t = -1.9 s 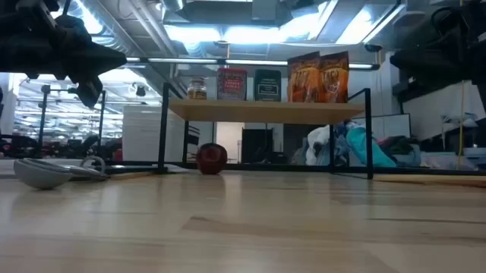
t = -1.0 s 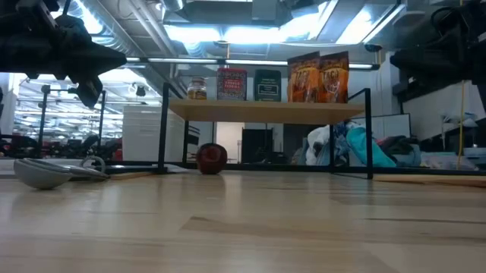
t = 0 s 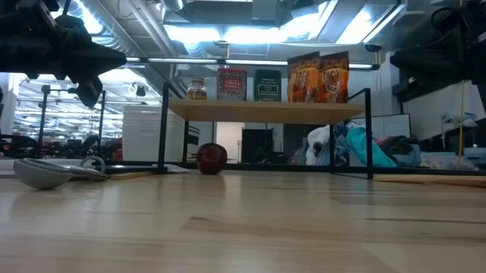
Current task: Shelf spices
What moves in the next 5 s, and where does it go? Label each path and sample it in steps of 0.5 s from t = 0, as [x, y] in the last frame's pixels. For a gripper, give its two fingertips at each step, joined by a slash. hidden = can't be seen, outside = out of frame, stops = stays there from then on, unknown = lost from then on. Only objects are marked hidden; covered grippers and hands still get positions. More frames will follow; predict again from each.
small glass spice jar: [197, 89] [197, 89] [197, 89] [197, 89] [197, 89] [197, 89] [197, 89] [197, 89] [198, 89] [205, 90] [212, 91]
robot's left gripper: [125, 63]/[125, 61] [126, 62]/[126, 60] [122, 13]/[121, 10] outside outside [179, 9]/[181, 0] [170, 50]/[176, 44] [185, 69]/[189, 65] [190, 78]/[195, 75] [198, 94]/[203, 91] [205, 94]/[211, 91]
robot's right gripper: [397, 60]/[393, 63] [397, 60]/[393, 63] [398, 54]/[394, 57] [398, 36]/[394, 40] [398, 43]/[394, 47] [398, 43]/[394, 46] [398, 43]/[394, 46] [398, 43]/[394, 46] [398, 43]/[394, 47] stops

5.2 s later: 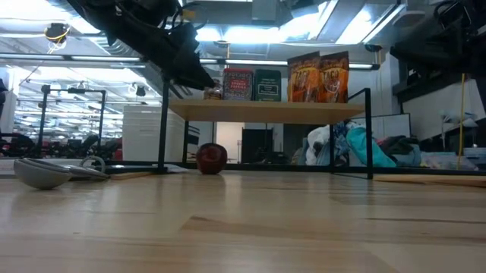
small glass spice jar: [213, 91] [213, 91] [213, 91] [214, 91] [216, 91] [225, 92] [231, 93] stops
red smoked paprika tin: [238, 86] [238, 86] [238, 86] [239, 86] [241, 87] [251, 87] [257, 87] stops
green spice tin: [267, 86] [267, 86] [267, 86] [267, 86] [269, 86] [279, 86] [286, 86] stops
robot's left gripper: [209, 88]/[214, 85] [211, 84]/[217, 81] [211, 84]/[218, 81] [212, 84]/[218, 80] [214, 93]/[220, 89] [219, 94]/[225, 91] [221, 92]/[222, 91] [221, 91]/[222, 91] [220, 93]/[222, 92] [219, 90]/[228, 85] [224, 86]/[236, 80]

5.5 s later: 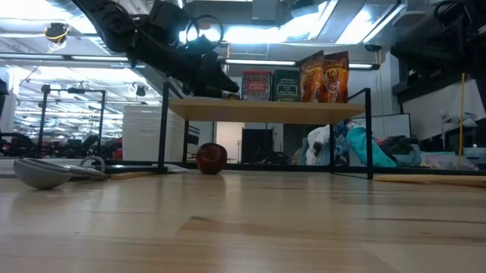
small glass spice jar: [231, 93] [233, 93] [235, 93] [236, 93] [237, 93] [238, 93] [238, 93] [238, 93] [237, 92] [232, 80] [223, 56]
robot's left gripper: [226, 95]/[238, 91] [225, 100]/[234, 97] [226, 101]/[231, 99] [228, 100]/[231, 99] [229, 89]/[239, 84] [232, 86]/[242, 81] [238, 101]/[248, 95] [237, 104]/[245, 100] [240, 103]/[246, 100] [233, 87]/[239, 85] [225, 62]/[232, 59]

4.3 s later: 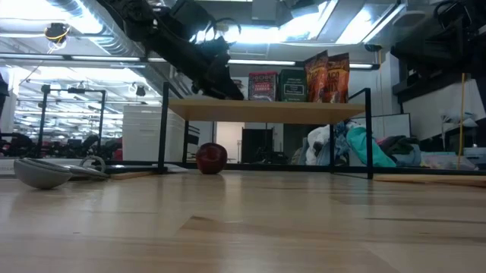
small glass spice jar: [235, 90] [227, 64] [218, 42] [219, 56] [231, 79] [254, 112] [270, 138] [284, 159] stops
robot's left gripper: [236, 99]/[241, 97] [229, 69]/[236, 67] [221, 48]/[229, 44] [218, 53]/[227, 46] [235, 93]/[248, 89] [260, 124]/[274, 121] [280, 157]/[293, 155] [286, 170]/[300, 169] [286, 163]/[310, 157] [294, 95]/[315, 82] [253, 65]/[268, 54]
robot's right gripper: [398, 47]/[394, 50] [398, 48]/[394, 51] [398, 48]/[394, 51] [398, 50]/[394, 53] [398, 59]/[394, 62] stops

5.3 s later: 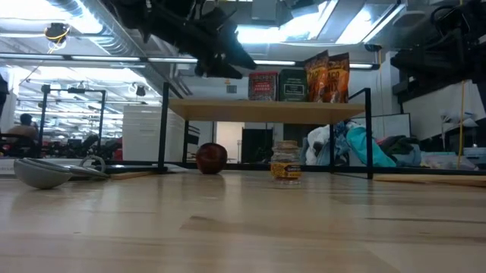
red smoked paprika tin: [262, 88] [262, 88] [262, 88] [263, 88] [263, 88] [262, 83] [249, 66] [227, 43] [218, 71] [229, 108] [239, 131]
robot's left gripper: [242, 76]/[255, 67] [237, 82]/[247, 73] [242, 92]/[253, 82] [255, 96]/[265, 87] [261, 96]/[270, 85] [268, 88]/[272, 82] [255, 63]/[260, 57] [234, 42]/[240, 35] [220, 72]/[228, 63] [237, 112]/[246, 106] [247, 138]/[256, 134]

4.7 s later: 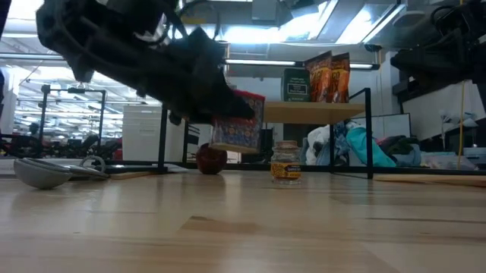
red smoked paprika tin: [237, 121] [240, 138] [243, 152] stops
robot's left gripper: [242, 122]/[252, 117] [248, 142]/[257, 138] [245, 145]/[259, 139] [248, 135]/[266, 127] [252, 75]/[267, 67] [227, 26]/[236, 19] [215, 16]/[222, 8] [199, 23]/[204, 12] [198, 28]/[202, 20] [198, 28]/[202, 20] [194, 40]/[197, 33]
robot's right gripper: [398, 59]/[394, 62] [398, 59]/[394, 62] [398, 59]/[394, 62] [398, 59]/[394, 62] [398, 59]/[394, 62] [398, 59]/[394, 62] [398, 59]/[394, 62] [389, 34]/[386, 38] [381, 39]/[382, 54] [358, 35]/[365, 46] [328, 59]/[338, 65]

